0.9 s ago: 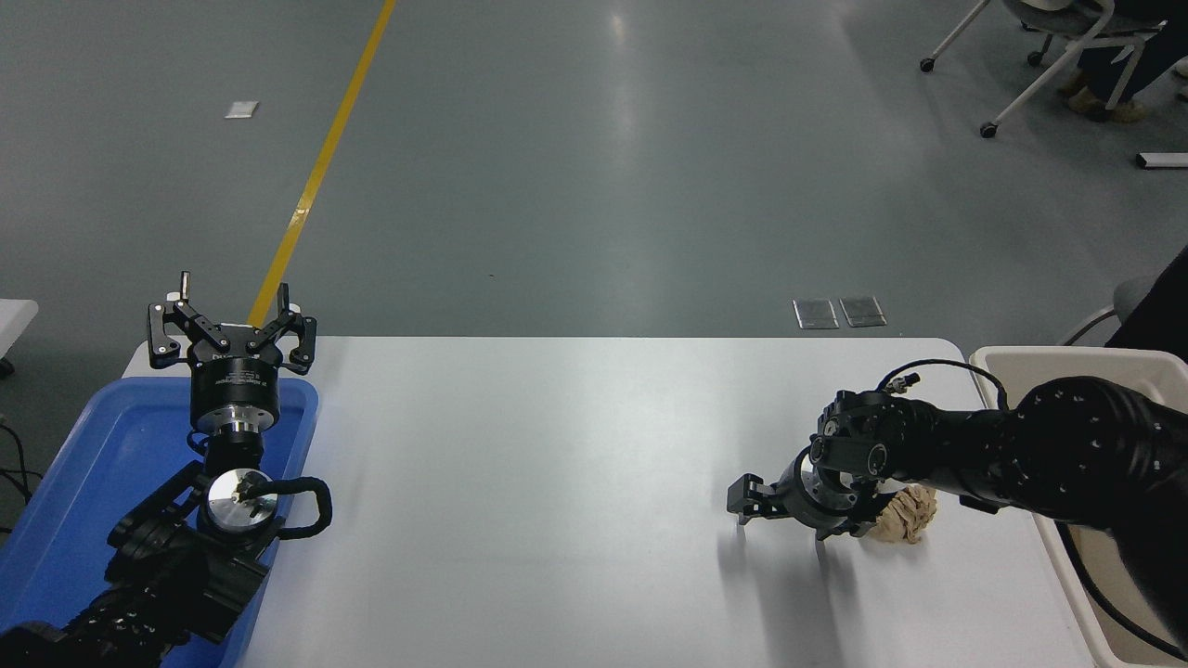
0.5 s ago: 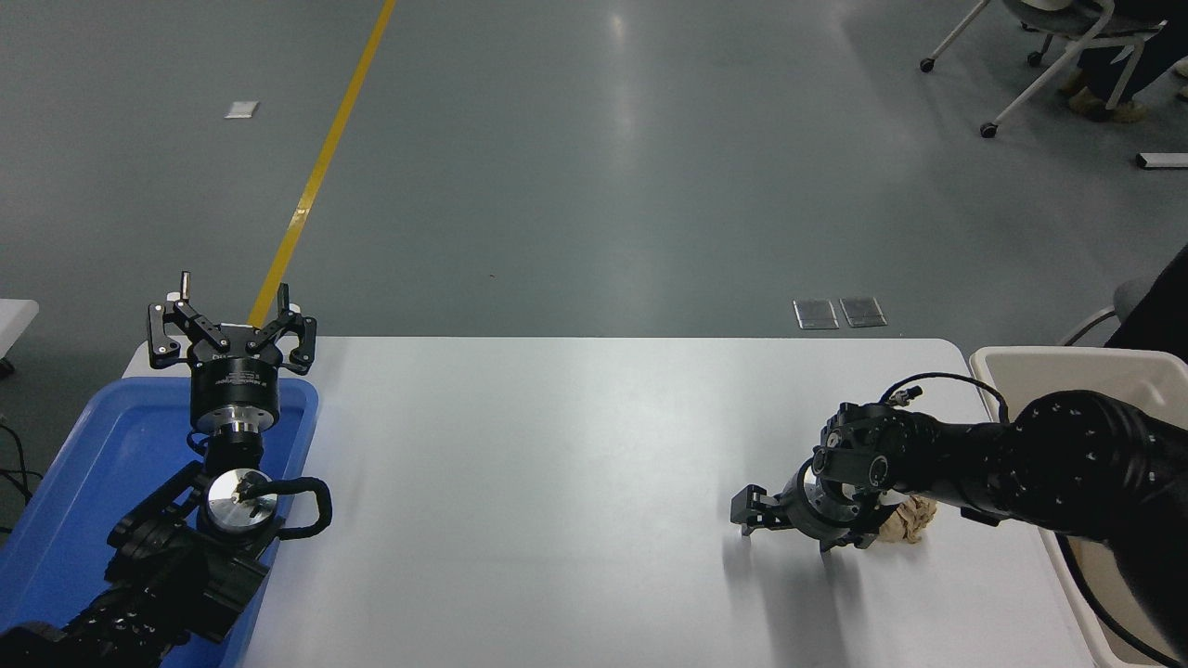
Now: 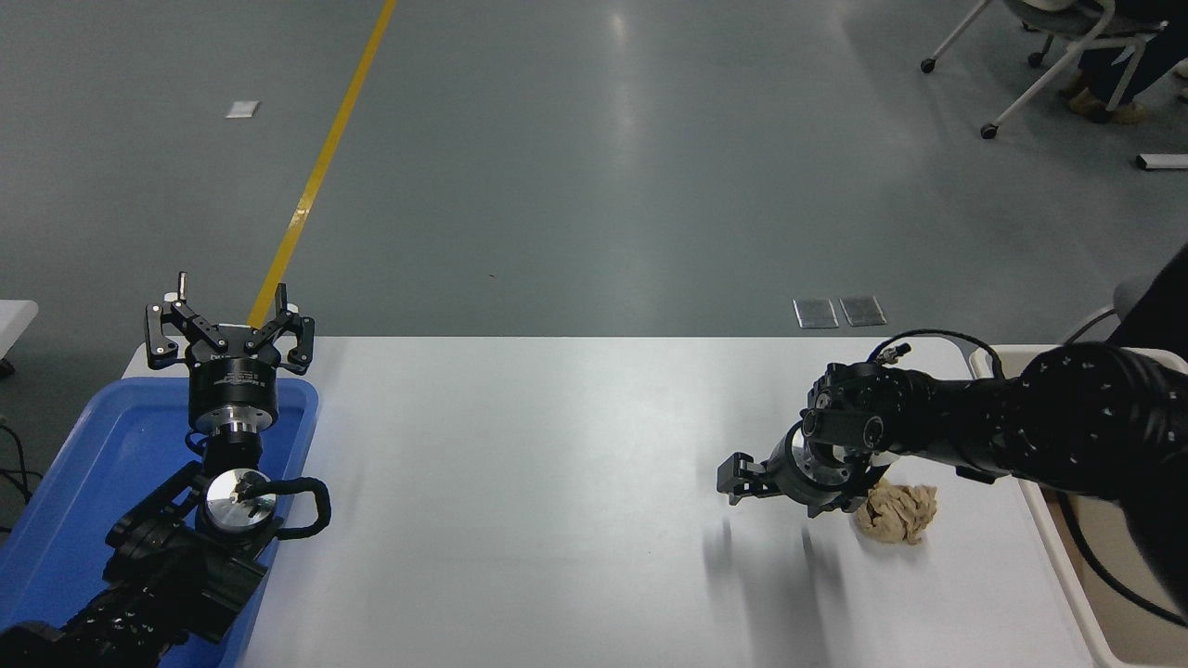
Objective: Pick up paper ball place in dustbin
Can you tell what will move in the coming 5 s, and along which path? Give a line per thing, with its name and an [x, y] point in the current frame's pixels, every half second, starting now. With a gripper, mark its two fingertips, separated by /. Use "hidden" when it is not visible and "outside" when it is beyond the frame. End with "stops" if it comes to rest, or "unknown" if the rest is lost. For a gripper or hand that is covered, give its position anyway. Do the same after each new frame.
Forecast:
crumpled brown paper ball: [895, 508] [895, 508] [895, 508] [895, 508] [895, 508] [895, 508] [900, 501] [938, 462] [1020, 356] hidden hidden
robot's right gripper: [728, 476]/[801, 485] [789, 369]/[878, 377] [949, 337]/[1052, 349] [989, 397]/[1089, 404] [923, 448]/[1005, 453] [871, 483]/[947, 491] [887, 510]/[926, 514] [931, 475]/[931, 475] [1056, 344]/[1056, 344] [1184, 251]/[1184, 251] outside

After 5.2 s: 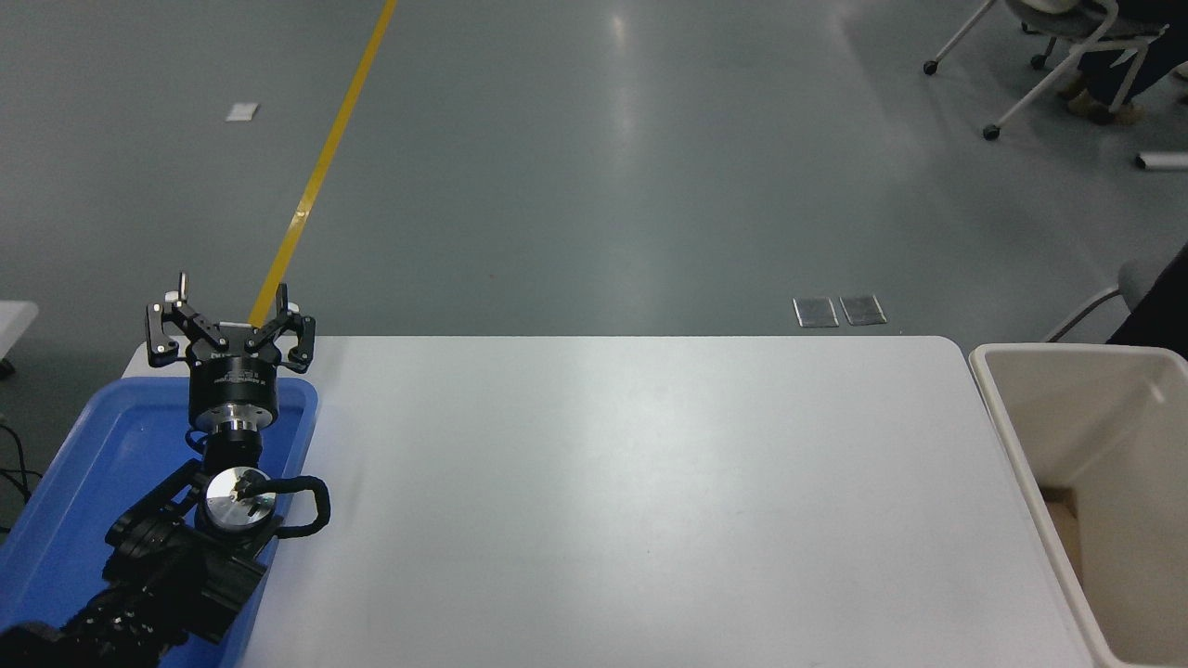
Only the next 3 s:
crumpled brown paper ball: hidden [1186, 464] [1144, 516] [1136, 520] hidden hidden hidden
robot's right gripper: outside outside [1114, 506]/outside [1186, 462]/outside outside [1094, 266]/outside [881, 370]/[979, 365]

